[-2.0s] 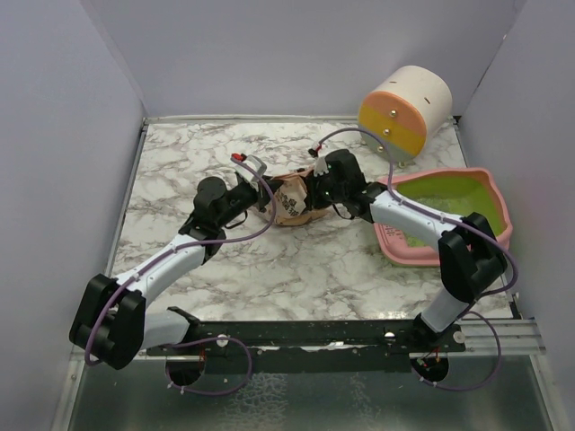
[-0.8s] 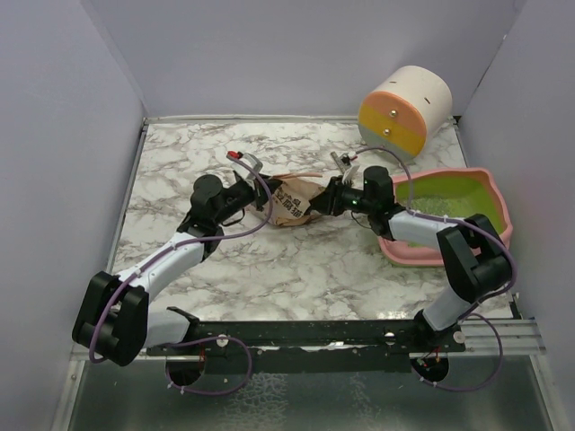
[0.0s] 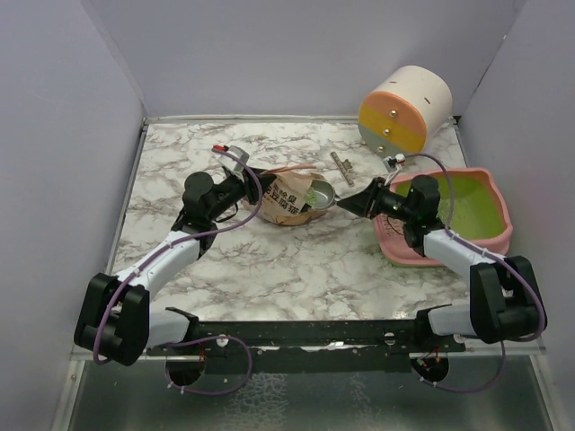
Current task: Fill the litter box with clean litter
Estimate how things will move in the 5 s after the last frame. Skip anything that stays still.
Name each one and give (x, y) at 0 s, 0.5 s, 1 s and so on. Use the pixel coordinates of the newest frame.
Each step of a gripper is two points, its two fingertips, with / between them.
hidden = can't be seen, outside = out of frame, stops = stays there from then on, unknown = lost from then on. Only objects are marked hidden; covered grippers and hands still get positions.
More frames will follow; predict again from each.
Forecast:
metal scoop: (322, 196) (322, 197) (323, 197) (336, 194) (352, 194) (380, 197) (413, 191) (444, 198) (462, 193) (481, 193) (479, 199)
robot's left gripper: (269, 170)/(274, 173) (268, 169)/(273, 172) (268, 167)/(273, 170) (266, 164)/(272, 168) (263, 161)/(270, 165) (262, 161)/(269, 164) (263, 161)/(270, 164) stops
robot's right gripper: (338, 203)/(340, 202) (340, 206)/(341, 205) (339, 205)/(340, 204) (348, 201)/(350, 200) (377, 203)/(379, 204) (398, 210)/(401, 212) (426, 203)/(431, 207) (451, 214)/(458, 218) (473, 201)/(481, 205) (494, 196)/(503, 199) (486, 200)/(495, 203)

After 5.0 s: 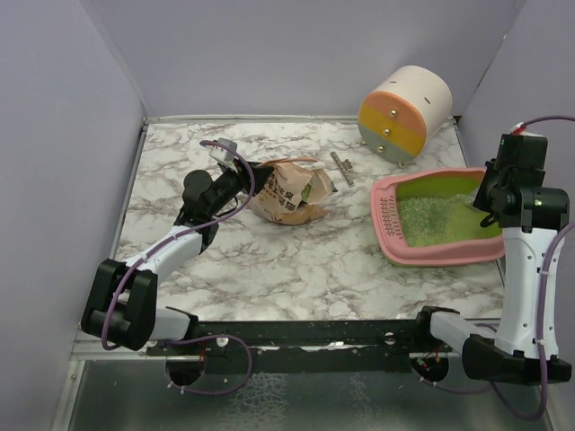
tan printed litter bag: (291, 193) (291, 193) (291, 193) (291, 193) (290, 193) (288, 193) (287, 193) (286, 194) (284, 195) (279, 196) (277, 196)
metal scoop: (479, 199) (456, 198) (420, 193) (363, 182) (330, 193) (327, 172) (317, 187) (314, 189) hidden hidden hidden
robot's right gripper: (485, 200)/(494, 203) (462, 197)/(471, 199) (428, 198)/(435, 199) (388, 187)/(392, 187) (352, 194)/(357, 192) (342, 175)/(348, 173) (329, 188)/(335, 186) (324, 189)/(330, 186) (308, 193)/(314, 190) (298, 207)/(304, 205) (292, 209)/(297, 207)

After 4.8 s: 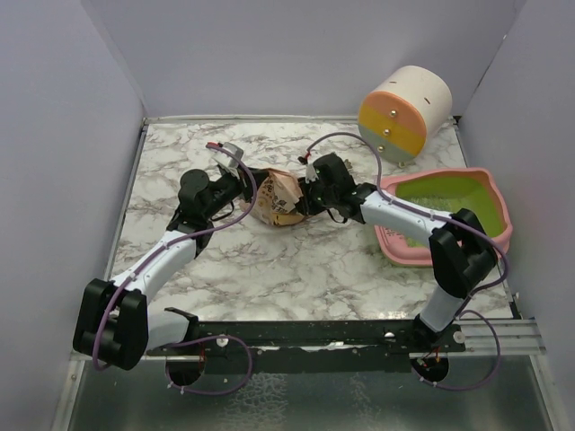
metal scoop: hidden hidden hidden (314, 197) (322, 205) (327, 200) (354, 188) (394, 190) (439, 192) hidden hidden
robot's right gripper: (294, 209)/(299, 206) (290, 210)/(294, 209) (304, 204)/(306, 204) (330, 208)/(332, 208) (338, 223)/(340, 222) (342, 223)/(344, 222) (365, 211)/(370, 211) (400, 211)/(406, 213) (440, 219)/(447, 222) (453, 209)/(462, 211) (437, 198)/(445, 199)

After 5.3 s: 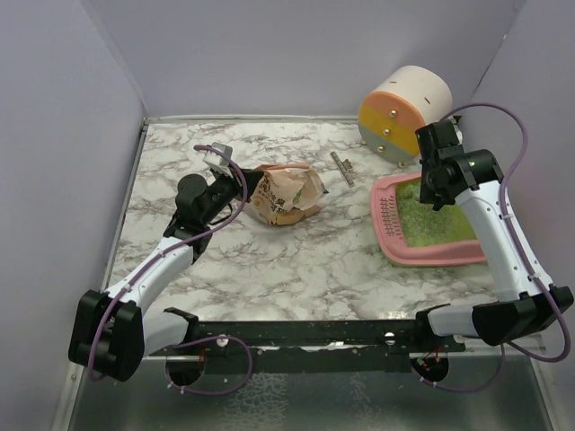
tan printed litter bag: (285, 193) (285, 193) (284, 194) (273, 198) (260, 204) (251, 208) (246, 210) (246, 211) (243, 214) (240, 217) (238, 218)
metal scoop: hidden (416, 194) (404, 187) (356, 173) (316, 171) (293, 177) (280, 181) stops
robot's left gripper: (263, 171)/(263, 171) (262, 171)/(262, 172) (261, 171)/(261, 172) (247, 178)/(247, 179) (226, 189)/(226, 189) (217, 195)/(217, 195) (217, 197)/(217, 197) (217, 198)/(217, 198) (216, 202)/(216, 202) stops
robot's right gripper: (431, 200)/(440, 201) (426, 202)/(434, 203) (422, 202)/(431, 202) (369, 179)/(375, 179) (316, 180)/(320, 179) (295, 187)/(299, 186) (288, 179)/(297, 177) (300, 182)/(310, 177) (286, 192)/(296, 183) (284, 211)/(287, 196) (274, 206)/(274, 189)

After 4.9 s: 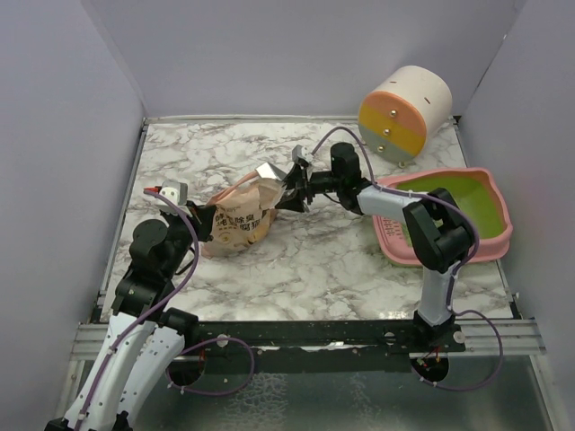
tan printed litter bag: (238, 218) (246, 221) (256, 224) (261, 228) (261, 231) (262, 228) (264, 223) (276, 201) stops
robot's left gripper: (214, 204)/(215, 204) (213, 207)/(213, 207) (215, 201)/(215, 201) (227, 177)/(245, 188) (221, 208)/(242, 224) (229, 199)/(248, 213) (247, 202)/(247, 202) (256, 166)/(256, 166) (240, 132)/(260, 147) (202, 66)/(218, 73) (211, 161)/(225, 172)
robot's right gripper: (274, 207)/(274, 191) (276, 198)/(275, 196) (296, 201)/(296, 200) (307, 208)/(307, 207) (310, 215)/(310, 204) (302, 212)/(304, 201) (287, 206)/(287, 205) (307, 187)/(308, 187) (313, 177)/(324, 169) (327, 164)/(339, 155) (329, 175)/(339, 167)

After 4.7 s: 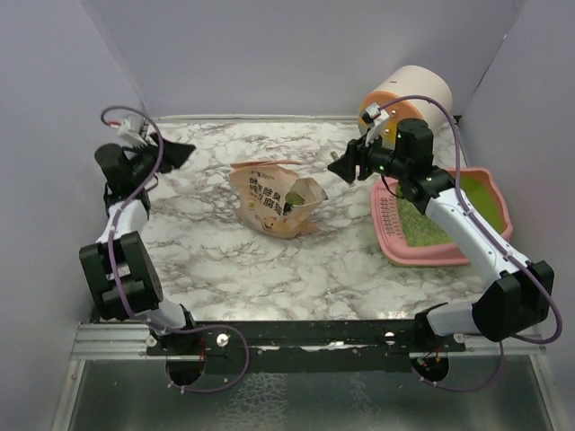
tan printed litter bag: (278, 200) (278, 200) (278, 200) (278, 200) (276, 200) (274, 199) (269, 203) (269, 206) (269, 210) (268, 214) (267, 215)
robot's left gripper: (184, 146)/(194, 144) (222, 162)/(235, 175) (235, 165)/(242, 178) (244, 168)/(249, 177) (247, 171)/(250, 177) (247, 173)/(248, 173) (243, 179)/(243, 179) (238, 191)/(238, 191) (236, 197)/(236, 197) (234, 205)/(234, 205) (234, 204)/(234, 204)
robot's right gripper: (329, 166)/(341, 157) (327, 188)/(335, 181) (329, 199)/(336, 191) (323, 205)/(327, 194) (311, 208)/(312, 196) (310, 202)/(310, 201) (315, 201)/(315, 200) (314, 205)/(314, 205) (317, 208)/(317, 207) (321, 202)/(332, 195) (309, 207)/(316, 200)

